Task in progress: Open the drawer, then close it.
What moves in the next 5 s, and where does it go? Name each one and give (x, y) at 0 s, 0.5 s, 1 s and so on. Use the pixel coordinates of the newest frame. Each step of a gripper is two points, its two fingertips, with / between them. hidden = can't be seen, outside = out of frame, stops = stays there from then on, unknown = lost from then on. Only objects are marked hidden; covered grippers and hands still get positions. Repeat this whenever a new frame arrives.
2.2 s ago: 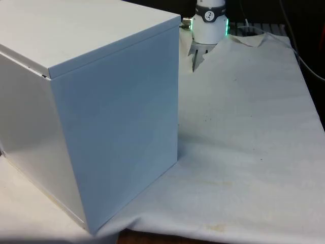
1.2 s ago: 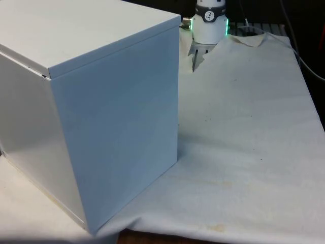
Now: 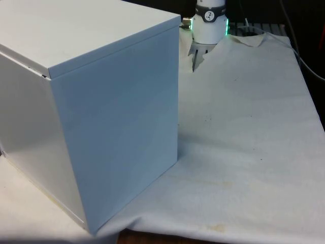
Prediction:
black robot gripper: outside outside outside (177, 18)/(175, 2) (167, 22)/(165, 4) (160, 22)/(158, 4) (156, 23)/(155, 5) (150, 25)/(149, 7) (145, 26)/(143, 9) (143, 25)/(141, 8) (143, 23)/(141, 6)

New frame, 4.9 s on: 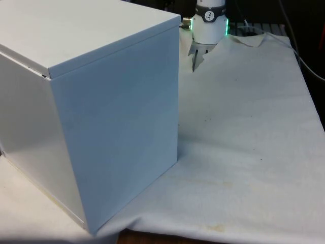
black robot gripper: (143, 23)/(141, 7) (141, 22)/(139, 6) (138, 23)/(136, 7) (136, 26)/(134, 10) (134, 25)/(133, 14) (134, 24)/(133, 16) (133, 23)/(133, 17) (133, 22)/(133, 18) (135, 20)/(134, 17) (137, 19)/(136, 16) (139, 18)/(139, 15)

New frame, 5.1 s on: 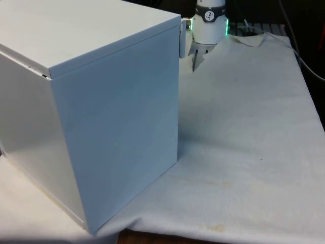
white metal drawer: (91, 37) (103, 29) (113, 26) (125, 23) (134, 22) (135, 23) (134, 26) (134, 28) stops
black robot gripper: (140, 18)/(139, 15) (149, 8)/(148, 5) (158, 5)/(158, 2) (169, 4)/(168, 1) (177, 4)/(176, 1) (178, 8)/(177, 1) outside outside outside outside outside

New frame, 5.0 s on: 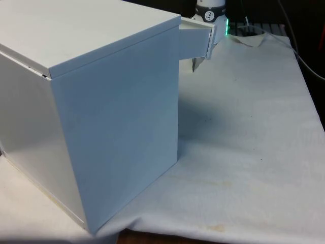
black robot gripper: outside outside outside outside outside outside outside (206, 6)/(227, 7) (203, 11)/(222, 14) (200, 16)/(217, 20) (191, 16)/(206, 21)

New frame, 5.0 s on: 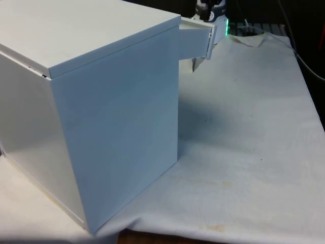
white metal drawer: (133, 29) (133, 29) (133, 29) (133, 29) (133, 29) (128, 29) (122, 29) (114, 29) (106, 31) (98, 34) (90, 37)
black robot gripper: (191, 16)/(206, 21) (182, 17)/(195, 21) (174, 19)/(186, 22) (169, 19)/(180, 22) (161, 20)/(172, 23) (157, 18)/(167, 21) (153, 16)/(163, 19) (147, 13)/(157, 16) (140, 13)/(151, 16) (135, 15)/(145, 18) (129, 16)/(139, 19)

